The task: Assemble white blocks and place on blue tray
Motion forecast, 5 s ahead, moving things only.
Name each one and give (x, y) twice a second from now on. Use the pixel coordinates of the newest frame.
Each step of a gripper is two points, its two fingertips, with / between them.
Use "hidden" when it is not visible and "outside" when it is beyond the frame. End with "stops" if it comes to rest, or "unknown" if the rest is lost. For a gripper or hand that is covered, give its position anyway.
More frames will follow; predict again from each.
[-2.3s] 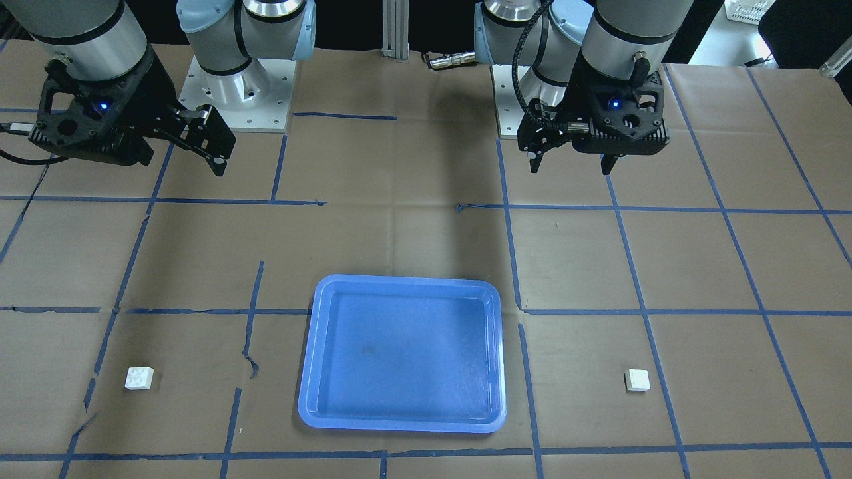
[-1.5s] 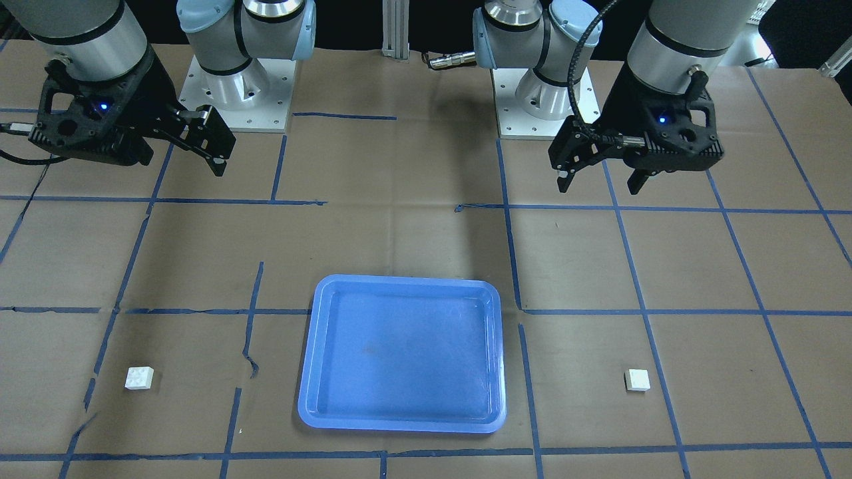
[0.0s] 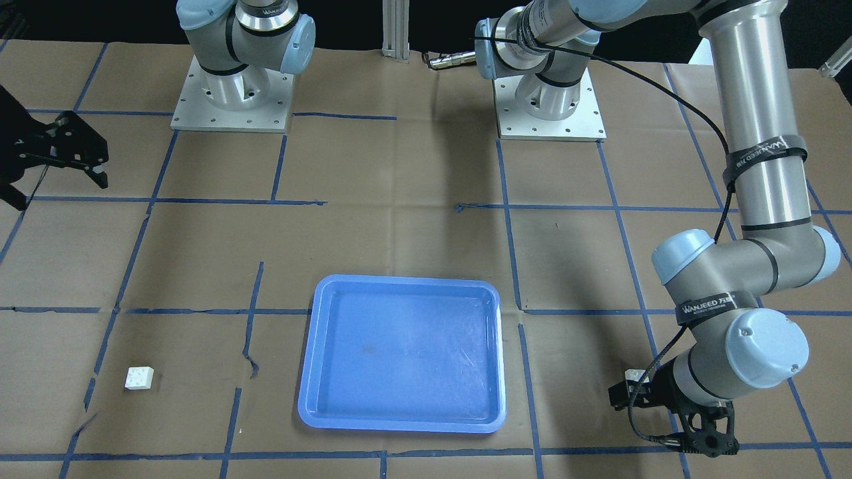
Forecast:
small white block: (638, 381) hidden hidden hidden hidden (654, 387) hidden hidden hidden (421, 339) (420, 343)
robot's left gripper: (666, 407)/(615, 405) (655, 397)/(610, 392) (652, 394)/(613, 388) (661, 381)/(624, 377) (655, 378)/(630, 375) (658, 380)/(638, 377) (601, 370)/(580, 360) (502, 348)/(489, 331) (449, 340)/(446, 320) (431, 345)/(430, 326) (425, 351)/(425, 333)
robot's right gripper: (102, 186)/(26, 207) (53, 209)/outside (34, 240)/(8, 302) (48, 297)/(42, 357) (82, 335)/(74, 394) (104, 345)/(91, 402) (129, 347)/(116, 401) (142, 343)/(130, 395) (143, 346)/(132, 392) (141, 355)/(135, 384) (137, 362)/(131, 384)

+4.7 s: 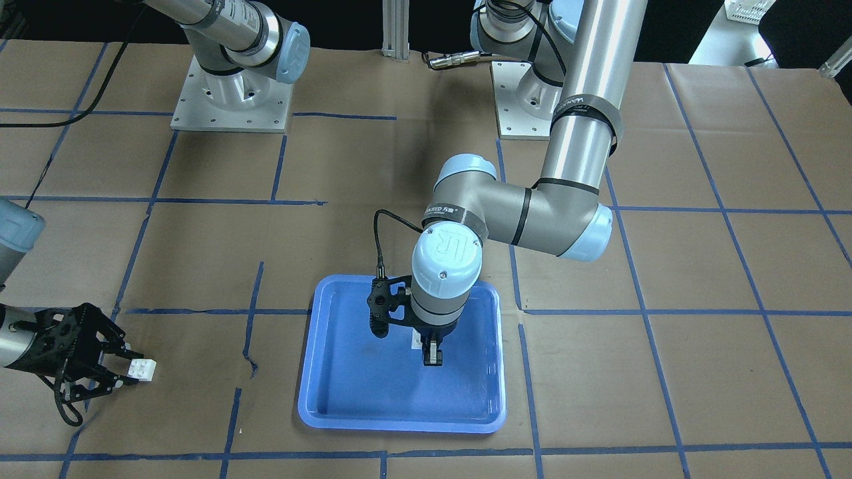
small white block: (142, 370) (134, 375) (140, 372) (171, 351) (216, 338) (291, 341) (365, 345) (382, 350) (395, 353) stops
robot's left gripper: (427, 348)/(427, 330) (425, 351)/(425, 333) (426, 361)/(425, 320) (431, 363)/(430, 313) (473, 344)/(459, 292) (569, 288)/(518, 244) (639, 203)/(566, 182) (630, 152)/(561, 146) (627, 160)/(562, 158) (624, 150)/(560, 149) (623, 151)/(560, 151)
robot's right gripper: (140, 357)/(134, 384) (135, 365)/(130, 385) (121, 366)/(115, 387) (140, 338)/(134, 360) (221, 326)/(216, 348) (294, 331)/(290, 352) (360, 334)/(356, 354) (389, 340)/(386, 359) (393, 345)/(390, 363) stops

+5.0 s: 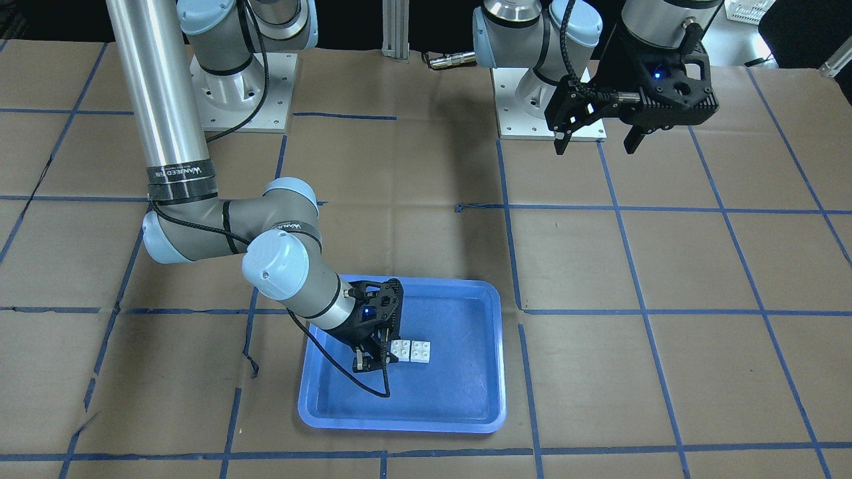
robot's right gripper: (397, 341)/(395, 359) (398, 341)/(395, 359) (398, 340)/(396, 359) (398, 338)/(396, 360) (398, 337)/(396, 361) (398, 335)/(395, 363) (393, 319)/(387, 367) (365, 301)/(347, 350) (304, 282)/(259, 321) (256, 235)/(191, 247) (226, 169)/(152, 166)

